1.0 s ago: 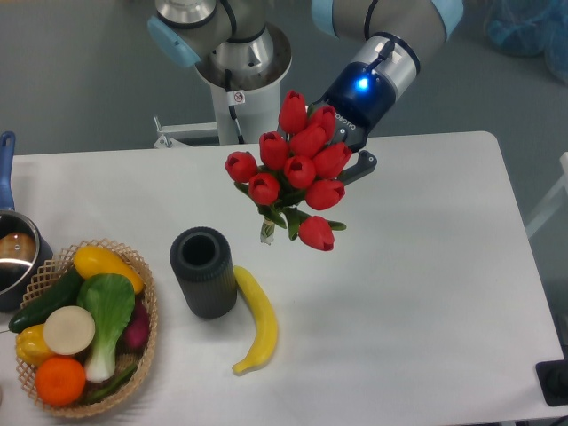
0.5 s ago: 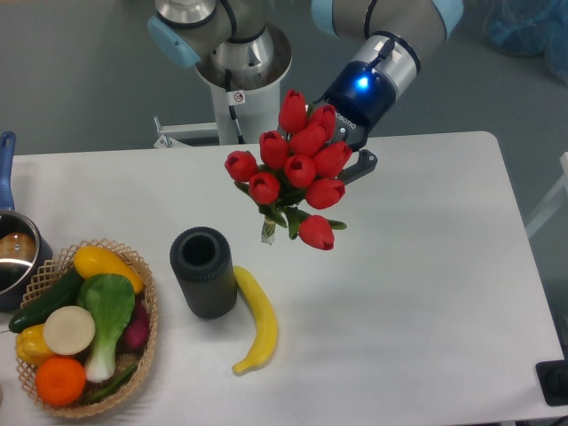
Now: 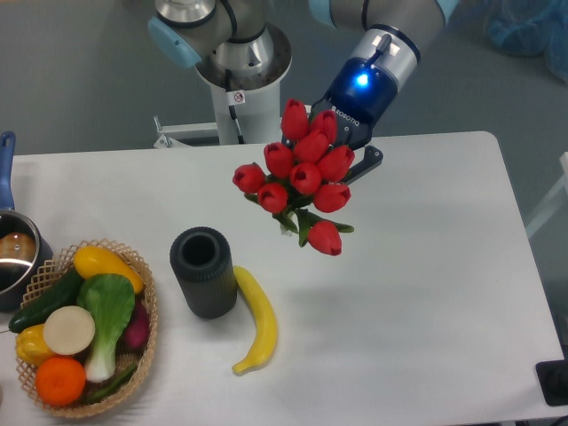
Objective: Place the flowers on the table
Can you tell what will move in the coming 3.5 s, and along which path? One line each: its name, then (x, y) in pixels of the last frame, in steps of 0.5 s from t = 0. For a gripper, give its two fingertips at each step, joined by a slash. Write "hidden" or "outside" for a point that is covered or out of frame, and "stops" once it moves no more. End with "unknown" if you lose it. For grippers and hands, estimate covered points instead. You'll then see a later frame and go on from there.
red tulip bouquet: (301, 178) (322, 183) (370, 200) (369, 232) (356, 256) (353, 266) (351, 270) (351, 270)
gripper: (306, 201)/(281, 185) (335, 190)/(310, 181) (392, 186)/(368, 182) (383, 220)/(363, 214) (375, 240)/(355, 232) (373, 249)/(353, 240) (371, 254)/(349, 244) (407, 261)/(361, 243)

